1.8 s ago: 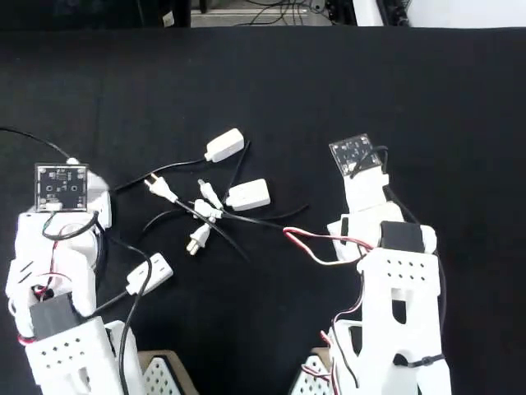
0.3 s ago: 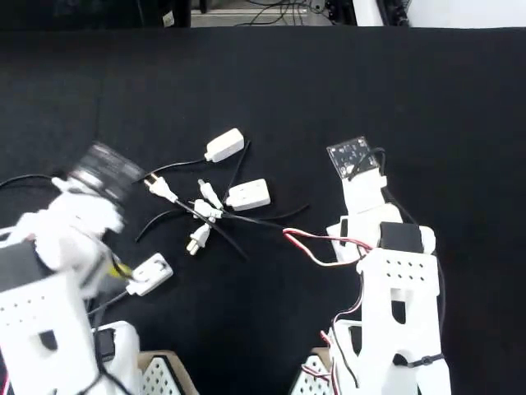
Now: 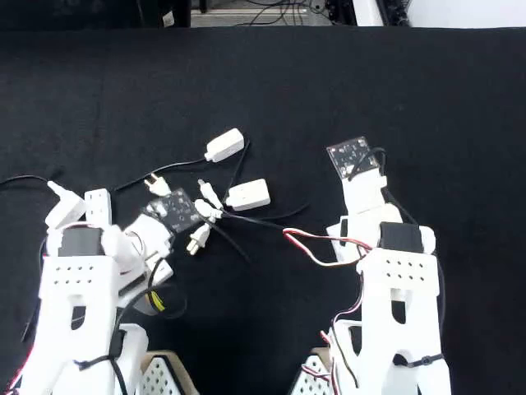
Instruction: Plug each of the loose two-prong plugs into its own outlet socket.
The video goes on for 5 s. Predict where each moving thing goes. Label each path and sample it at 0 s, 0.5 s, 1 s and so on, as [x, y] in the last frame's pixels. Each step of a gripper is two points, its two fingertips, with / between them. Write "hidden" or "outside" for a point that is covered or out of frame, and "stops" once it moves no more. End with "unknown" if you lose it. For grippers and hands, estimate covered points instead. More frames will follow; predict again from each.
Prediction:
white outlet socket with black cord: [150, 275] [151, 278] [160, 285] [162, 290] stops
white two-prong plug with black cord: [198, 239] [198, 239] [198, 239] [198, 239] [198, 239] [198, 239] [198, 239] [199, 239] [200, 239] [208, 242] [219, 254]
left gripper: [164, 308]/[136, 270] [164, 302]/[141, 269] [171, 295]/[151, 275] [170, 302]/[147, 277] [155, 291]/[134, 275] [149, 288]/[136, 279] stops
right gripper: [349, 223]/[361, 221] [349, 222]/[361, 220] [334, 208]/[347, 205] [273, 229]/[286, 221] [219, 242]/[234, 229] [189, 233]/[215, 220] [182, 238]/[214, 230] [182, 237]/[215, 233] [184, 236]/[216, 235] [198, 240]/[217, 240] [217, 245]/[233, 240]

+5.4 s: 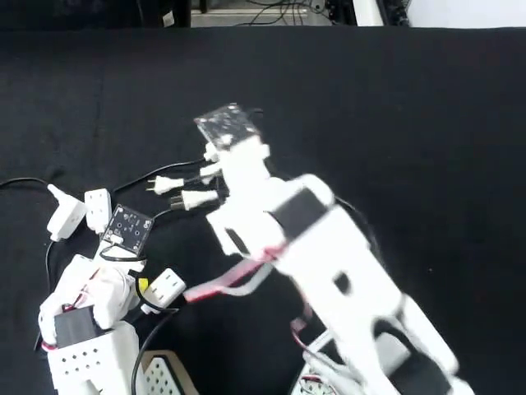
white two-prong plug with black cord: hidden [238, 197] [241, 242] hidden hidden hidden hidden hidden [193, 235] [199, 255] [252, 211]
white two-prong plug with black cord: [195, 199] [181, 194] stops
left gripper: [148, 285]/[136, 276] [148, 285]/[136, 276] [148, 285]/[136, 276] [148, 285]/[136, 276] [148, 285]/[136, 276] [148, 285]/[136, 276] [149, 285]/[136, 276] [146, 280]/[134, 272] [138, 262]/[125, 257] [141, 270]/[128, 265] [141, 264]/[128, 258]
right gripper: [238, 219]/[251, 211] [226, 199]/[243, 190] [235, 247]/[249, 236] [238, 257]/[250, 245] [239, 261]/[250, 248] [238, 256]/[249, 244] [237, 251]/[248, 239] [227, 237]/[241, 227] [178, 233]/[197, 223] [185, 255]/[203, 246] [238, 214]/[256, 207]

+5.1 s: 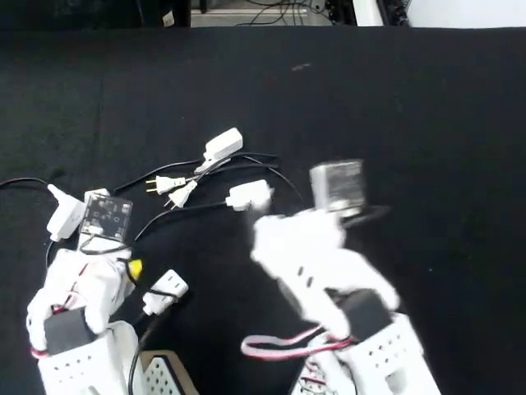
white outlet socket with black cord: [165, 292] [165, 292] [165, 294] [168, 288] [182, 251] [197, 249] stops
white two-prong plug with black cord: [262, 202] hidden hidden hidden hidden hidden hidden [218, 211] [203, 223] [196, 231] [192, 239]
left gripper: [141, 263]/[127, 257] [180, 296]/[162, 280] [182, 310]/[156, 281] [178, 299]/[160, 277] [195, 260]/[174, 241] [213, 263]/[186, 238] [170, 274]/[145, 253] [148, 290]/[128, 274] [149, 289]/[129, 274] [154, 290]/[132, 274] [163, 275]/[143, 263]
right gripper: [249, 206]/[267, 199] [288, 183]/[304, 184] [290, 184]/[307, 185] [290, 184]/[307, 185] [290, 184]/[307, 185] [290, 184]/[307, 185] [246, 203]/[262, 197] [206, 215]/[223, 206] [190, 224]/[208, 216] [184, 233]/[201, 224] [177, 237]/[197, 227]

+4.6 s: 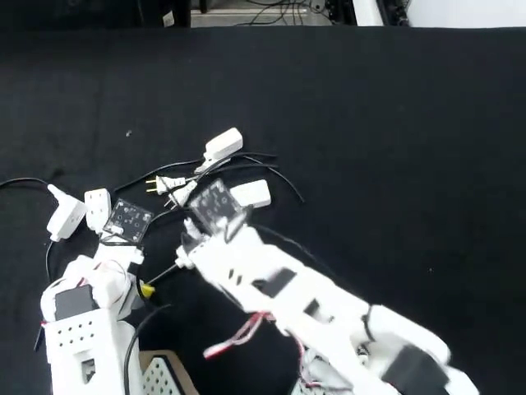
white two-prong plug with black cord: [195, 232] [192, 240] [204, 237] [210, 239] [217, 237] [215, 238] hidden hidden hidden hidden hidden
left gripper: [155, 290]/[133, 274] [165, 271]/[145, 260] [197, 241]/[179, 241] [196, 218]/[179, 233] [189, 239]/[173, 244] [145, 263]/[131, 260] stops
right gripper: [182, 235]/[200, 225] [175, 238]/[196, 228] [189, 234]/[210, 226] [195, 236]/[205, 226] [204, 238]/[211, 226] [200, 239]/[212, 228] [210, 241]/[222, 229] [205, 242]/[217, 230] [198, 243]/[211, 232] [200, 237]/[213, 226] [199, 237]/[212, 226]

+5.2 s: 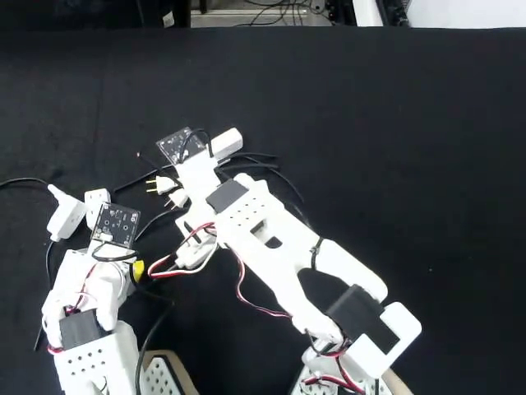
white outlet socket with black cord: [197, 249] [197, 249] [193, 254] [192, 256] [192, 256] [189, 259] [185, 263] stops
right gripper: [198, 238]/[211, 227] [200, 239]/[213, 229] [204, 241]/[218, 231] [206, 237]/[219, 227] [206, 241]/[219, 229] [203, 248]/[215, 236] [197, 253]/[210, 241] [193, 258]/[205, 245] [191, 259]/[203, 246] [187, 260]/[204, 245] [229, 245]/[247, 228]

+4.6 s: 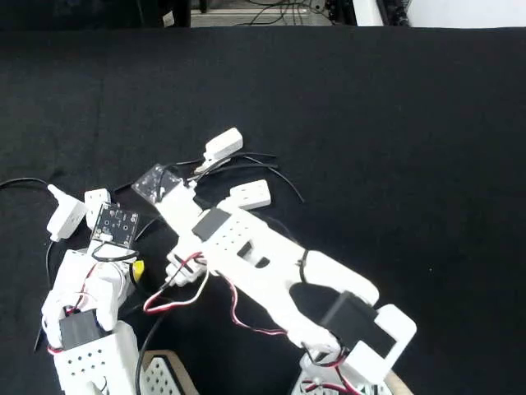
white outlet socket with black cord: [187, 265] [187, 265] [190, 267] [189, 269] [176, 259] hidden hidden hidden hidden [73, 232] hidden
white two-prong plug with black cord: hidden [196, 253] [197, 254] [195, 255] hidden hidden hidden [99, 225] [98, 224] [98, 224] hidden
white outlet socket with black cord: [248, 195] [248, 195] [248, 195] [248, 195] [248, 195] [248, 195] [248, 195] [248, 195] [248, 195] [248, 195] [231, 212]
left gripper: [144, 263]/[131, 260] [145, 263]/[132, 260] [176, 278]/[161, 261] [204, 280]/[177, 258] [190, 268]/[169, 248] [176, 233]/[154, 216] [164, 192]/[138, 179] [170, 174]/[145, 161] [205, 191]/[185, 171] [240, 207]/[225, 182] [235, 230]/[222, 203]
right gripper: [186, 260]/[204, 244] [240, 241]/[258, 224] [315, 199]/[339, 191] [334, 186]/[360, 181] [334, 185]/[360, 180] [336, 185]/[361, 180] [338, 186]/[363, 180] [342, 186]/[367, 180] [350, 186]/[375, 180] [358, 186]/[383, 180] [332, 188]/[356, 182]

